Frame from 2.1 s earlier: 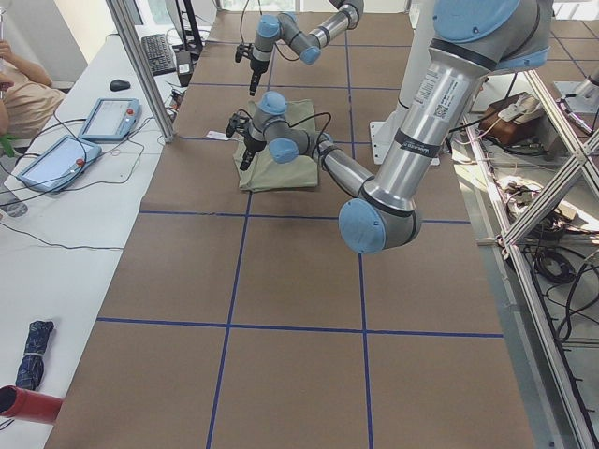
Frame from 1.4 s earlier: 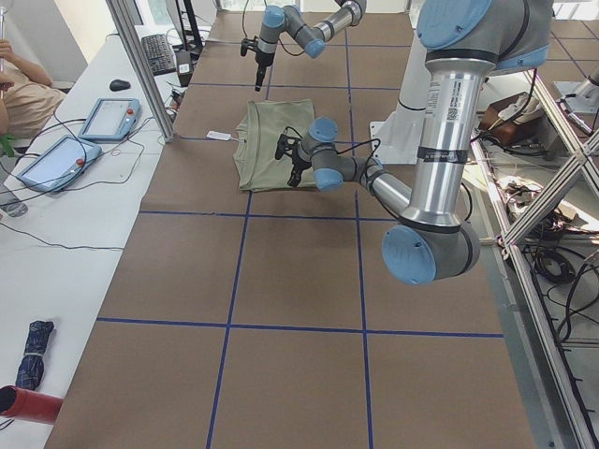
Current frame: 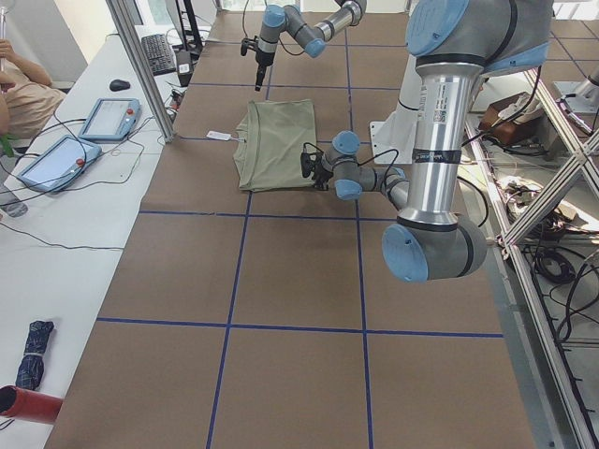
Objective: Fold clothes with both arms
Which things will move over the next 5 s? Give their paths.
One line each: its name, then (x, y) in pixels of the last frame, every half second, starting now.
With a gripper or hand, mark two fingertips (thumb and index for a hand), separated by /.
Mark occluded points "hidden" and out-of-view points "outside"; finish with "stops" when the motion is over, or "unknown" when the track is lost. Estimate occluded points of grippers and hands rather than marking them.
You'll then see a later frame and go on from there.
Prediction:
olive green shirt: (277, 146) (277, 145) (265, 156) (252, 168) (238, 181) (234, 184) stops
hand on the left: (8, 76)/(15, 82) (7, 64)/(13, 67) outside outside outside outside outside outside outside outside outside
robot's left gripper: (315, 188)/(313, 177) (314, 181)/(314, 181) (284, 195)/(284, 195) (212, 217)/(212, 217) (172, 214)/(172, 213) (180, 211)/(188, 199) (192, 207)/(203, 188) stops
robot's right gripper: (257, 91)/(260, 79) (257, 91)/(260, 80) (257, 91)/(260, 80) (257, 91)/(260, 80) (258, 92)/(260, 80) (255, 103)/(259, 92) (243, 135)/(251, 126) (251, 148)/(255, 141) (251, 150)/(255, 144) stops

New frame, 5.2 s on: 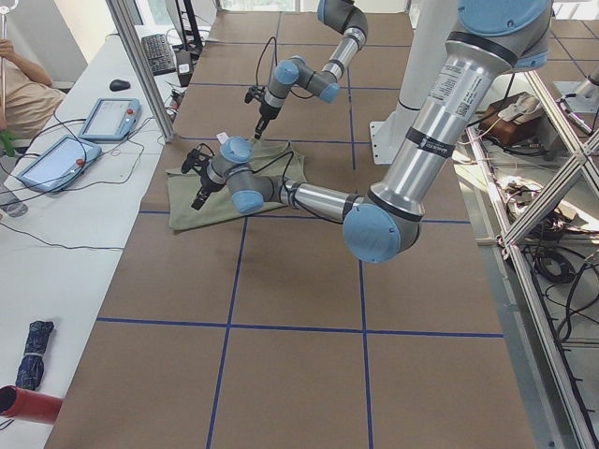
olive green shirt: (233, 183) (254, 169) (265, 157) (275, 145) (278, 140) stops
robot's right gripper: (254, 141)/(255, 141) (281, 118)/(281, 118) (299, 105)/(299, 105) (302, 107)/(303, 102) (305, 116)/(304, 103) (305, 127)/(302, 111) (304, 129)/(301, 114) (304, 128)/(301, 116) stops

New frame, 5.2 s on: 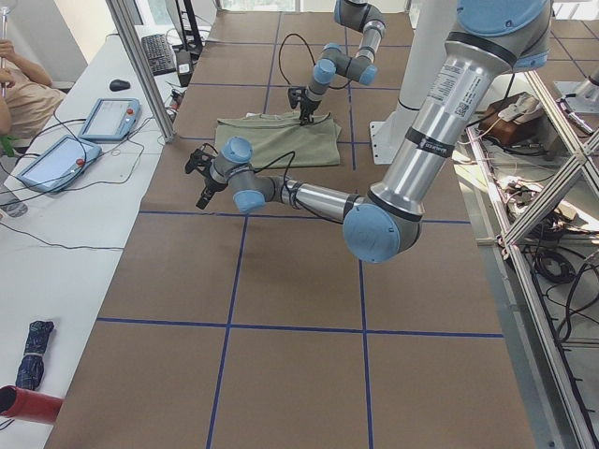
robot's left gripper: (200, 206)/(211, 187) (200, 206)/(211, 187) (200, 206)/(211, 187) (200, 206)/(211, 187) (202, 205)/(213, 187) (202, 205)/(213, 186) (202, 202)/(213, 183) (207, 202)/(217, 182) (215, 200)/(224, 180) stops
robot's right gripper: (302, 125)/(301, 120) (302, 124)/(300, 120) (301, 122)/(300, 121) (301, 119)/(301, 119) (303, 110)/(302, 109) (303, 112)/(301, 102) (297, 112)/(294, 97) (273, 120)/(271, 104) (267, 120)/(265, 104) (268, 120)/(266, 103) (266, 115)/(263, 98)

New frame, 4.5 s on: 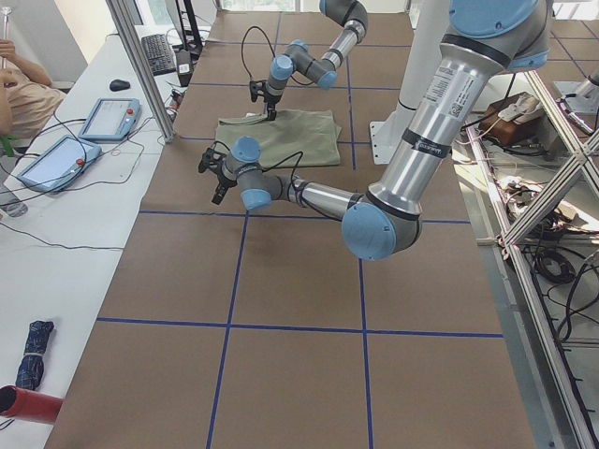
hand on the left: (9, 75)/(17, 81) (9, 75)/(17, 81) (9, 75)/(17, 81) (9, 75)/(16, 81) (5, 76)/(10, 81) (2, 75)/(5, 79) (1, 71)/(5, 74) (1, 66)/(4, 70) (3, 62)/(7, 62) (5, 59)/(10, 54) (6, 60)/(13, 57)
hand on the right: (5, 41)/(0, 46) (5, 41)/(0, 46) (5, 41)/(0, 46) (4, 42)/(0, 45) (4, 44)/(0, 41) (3, 47)/(0, 39) (2, 50)/(0, 43) (2, 54)/(0, 48) (4, 57)/(1, 53) (8, 60)/(2, 57) (10, 61)/(3, 60)
robot's left gripper: (215, 200)/(225, 181) (216, 201)/(225, 182) (216, 200)/(225, 181) (234, 187)/(241, 165) (282, 173)/(286, 150) (321, 168)/(317, 145) (335, 160)/(328, 143) (337, 161)/(330, 145) (338, 164)/(331, 148) stops
robot's right gripper: (268, 120)/(266, 103) (267, 115)/(263, 99) (262, 105)/(258, 89) (274, 98)/(273, 83) (295, 102)/(296, 93) (309, 103)/(314, 99) (311, 102)/(317, 99) (312, 103)/(318, 100) stops

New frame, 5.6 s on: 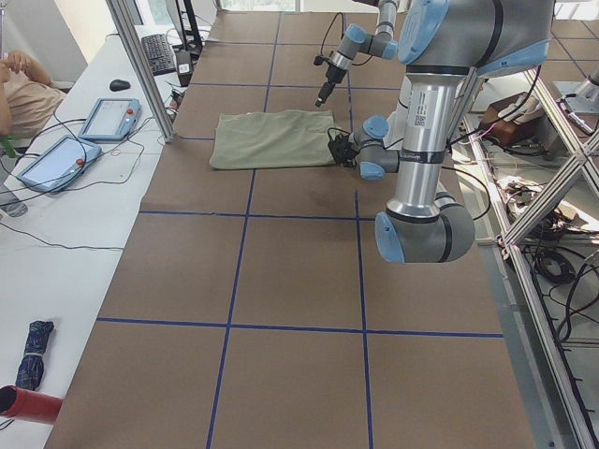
hand on the right: (12, 61)/(6, 64) (14, 62)/(8, 65) (16, 63)/(10, 67) (15, 62)/(9, 66) (11, 60)/(6, 61) (6, 58)/(2, 55) (4, 56)/(0, 52) outside outside outside outside
robot's left gripper: (339, 163)/(334, 153) (335, 157)/(335, 156) (334, 155)/(333, 154) (334, 155)/(333, 155) (334, 155)/(334, 155) (334, 155)/(334, 154) (334, 155)/(333, 154) (334, 155)/(333, 154) (335, 144)/(335, 143) (350, 112)/(349, 111) (339, 117)/(339, 117)
robot's right gripper: (316, 107)/(321, 103) (319, 109)/(324, 106) (326, 117)/(333, 112) (325, 124)/(333, 120) (324, 125)/(331, 121) (323, 126)/(330, 122) (322, 127)/(330, 123) (323, 128)/(325, 126) (325, 120)/(325, 120) (344, 90)/(345, 90) (333, 95)/(334, 95)

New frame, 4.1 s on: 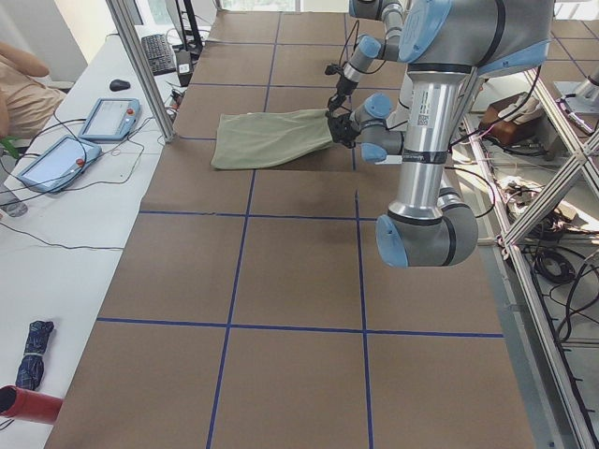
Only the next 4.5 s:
olive green shirt: (270, 138) (277, 139) (285, 140) (293, 141) (292, 142) stops
hand on the right: outside outside outside outside outside outside (2, 56)/(0, 51) (4, 54)/(2, 52) (9, 51)/(5, 53) (13, 48)/(8, 53)
robot's left gripper: (336, 141)/(336, 140) (350, 111)/(350, 111) (336, 119)/(336, 118) (306, 128)/(306, 128) (283, 139)/(283, 138) (272, 149)/(272, 149) (270, 151)/(269, 145) (268, 152)/(269, 133) stops
robot's right gripper: (326, 118)/(326, 118) (345, 89)/(345, 89) (331, 96)/(331, 96) (305, 109)/(306, 108) (287, 117)/(288, 117) (275, 122)/(276, 121) (270, 123)/(275, 118) (272, 124)/(280, 114) (280, 135)/(286, 122) (258, 122)/(264, 108)

